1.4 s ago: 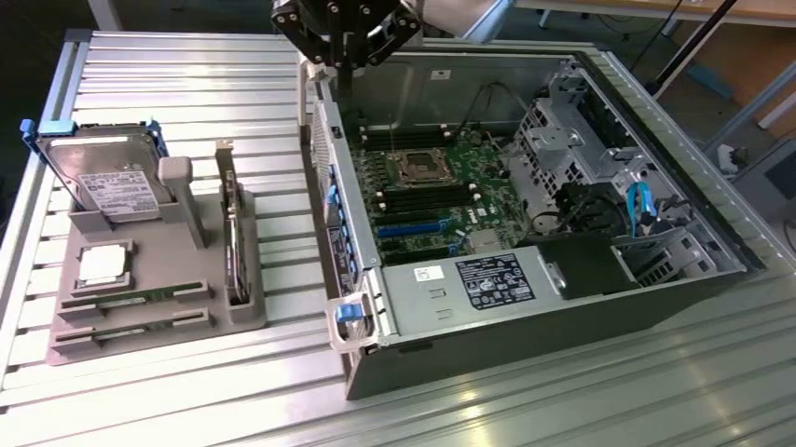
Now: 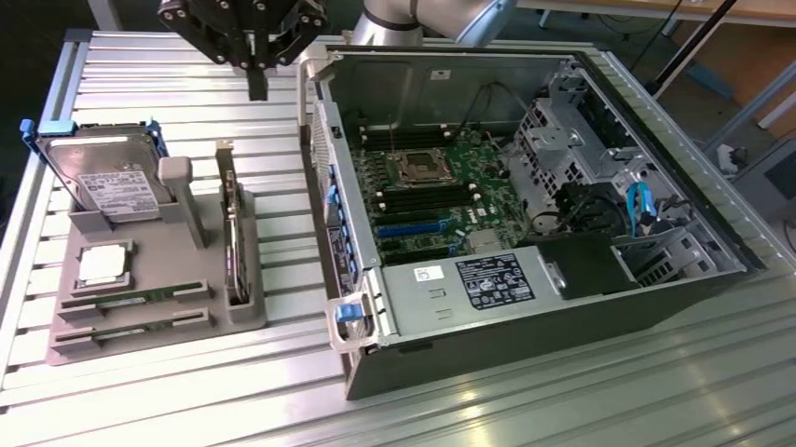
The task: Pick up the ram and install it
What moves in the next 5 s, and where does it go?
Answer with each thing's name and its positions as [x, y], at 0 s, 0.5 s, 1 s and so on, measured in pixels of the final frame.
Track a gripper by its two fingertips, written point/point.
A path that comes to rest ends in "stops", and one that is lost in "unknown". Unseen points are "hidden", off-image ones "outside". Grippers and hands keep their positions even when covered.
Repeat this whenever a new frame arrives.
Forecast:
black robot gripper: [254, 99]/[262, 99] [220, 100]/[228, 100] [179, 101]/[189, 101] [134, 103]/[144, 103] [124, 103]/[136, 103] [124, 103]/[136, 103] [124, 112]/[135, 112] [122, 124]/[133, 124] [120, 137]/[131, 137] [117, 151]/[129, 150] [116, 166]/[127, 165]

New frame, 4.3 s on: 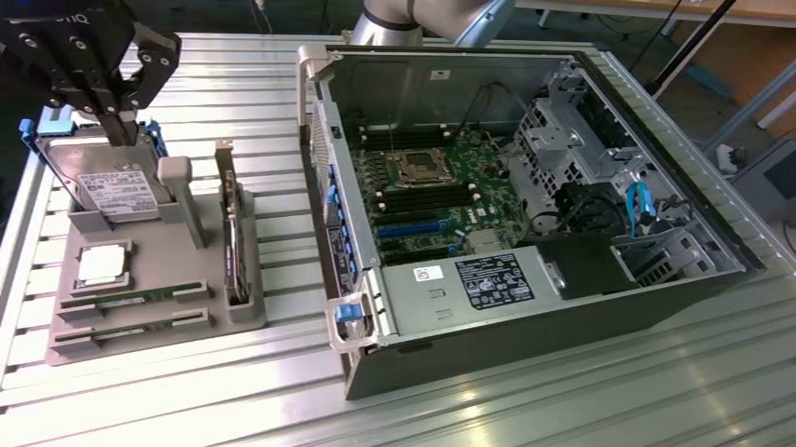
black robot gripper: [118, 145]/[129, 144] [116, 160]/[128, 159] [115, 175]/[126, 174] [113, 190]/[124, 189] [111, 207]/[122, 205] [108, 224]/[119, 223] stops

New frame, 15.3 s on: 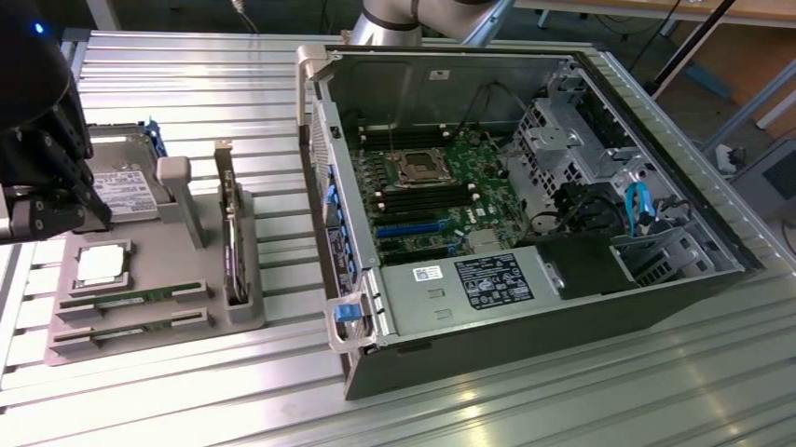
black robot gripper: [105, 228]/[107, 217] [94, 230]/[97, 219] [89, 234]/[92, 219] [91, 240]/[95, 216] [93, 247]/[98, 214] [96, 255]/[101, 217] [101, 264]/[106, 227] [105, 271]/[110, 234] [110, 280]/[115, 243] [116, 289]/[121, 255] [120, 297]/[125, 263]

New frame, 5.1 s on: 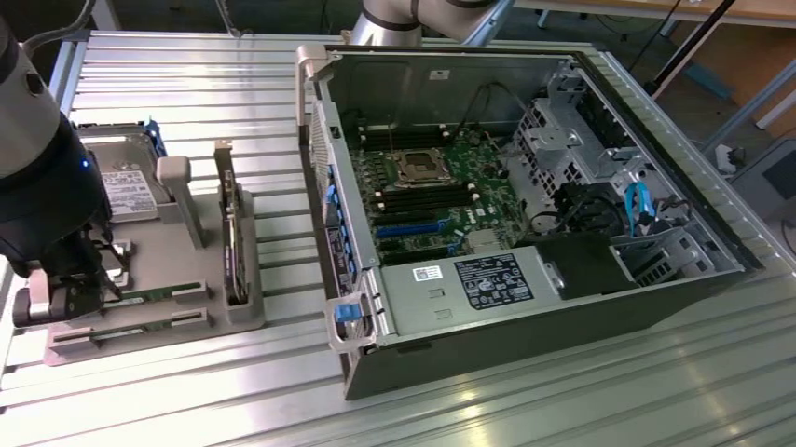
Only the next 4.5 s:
black robot gripper: [121, 298]/[126, 264] [125, 308]/[129, 275] [130, 317]/[134, 284] [135, 325]/[138, 294] [140, 333]/[142, 303] [144, 340]/[146, 308] [146, 344]/[149, 312] [149, 346]/[151, 315] stops

